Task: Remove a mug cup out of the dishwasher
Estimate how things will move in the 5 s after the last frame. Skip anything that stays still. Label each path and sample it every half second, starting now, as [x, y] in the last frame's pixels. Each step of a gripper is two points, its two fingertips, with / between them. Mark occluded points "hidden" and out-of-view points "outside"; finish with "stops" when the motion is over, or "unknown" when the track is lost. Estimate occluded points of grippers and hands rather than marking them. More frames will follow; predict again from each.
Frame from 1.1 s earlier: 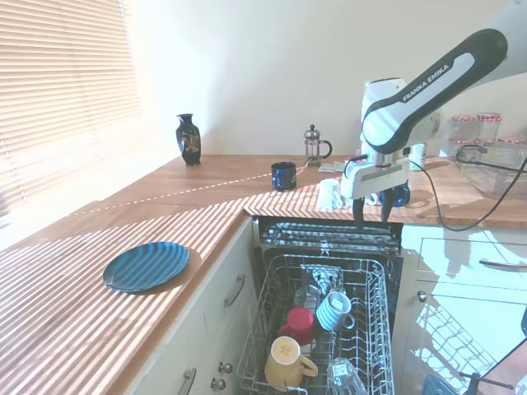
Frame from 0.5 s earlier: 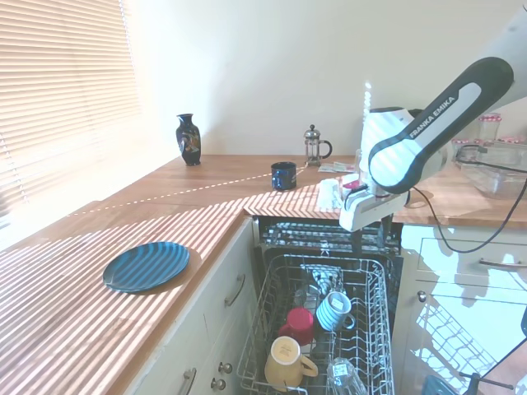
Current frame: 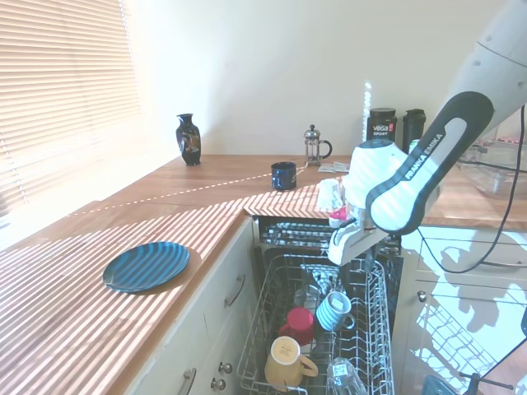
light blue striped mug: [335, 312] [335, 312] [335, 312] [335, 312] [335, 312] [335, 312] [335, 312] [335, 312] [335, 311] [333, 307] [329, 296]
robot gripper: [347, 290]/[368, 271] [344, 301]/[364, 281] [341, 312]/[359, 291] [339, 322]/[355, 300] [338, 325]/[354, 303] [337, 328]/[353, 307] [341, 330]/[352, 309] [341, 331]/[350, 311] [341, 331]/[349, 315] [341, 325]/[348, 313] [340, 314]/[347, 302]

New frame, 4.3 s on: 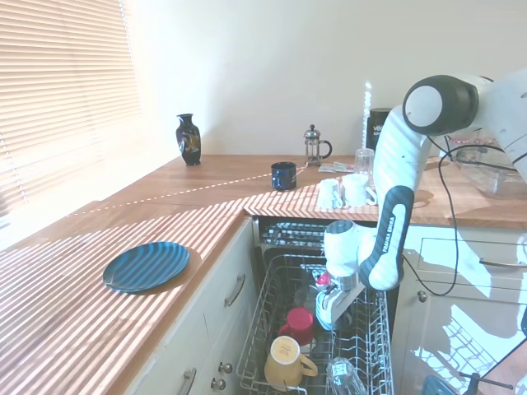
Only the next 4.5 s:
light blue striped mug: [334, 311] [331, 300] [327, 289] [320, 273] [307, 243] [292, 206] [292, 181] [294, 183] [296, 187] [301, 187]
robot gripper: [341, 330]/[348, 318] [340, 319]/[347, 306] [340, 307]/[346, 295] [334, 290]/[341, 278] [321, 258]/[328, 248] [305, 223]/[313, 215] [304, 198]/[311, 191] [305, 198]/[312, 192] [307, 202]/[314, 196] [311, 202]/[317, 195]

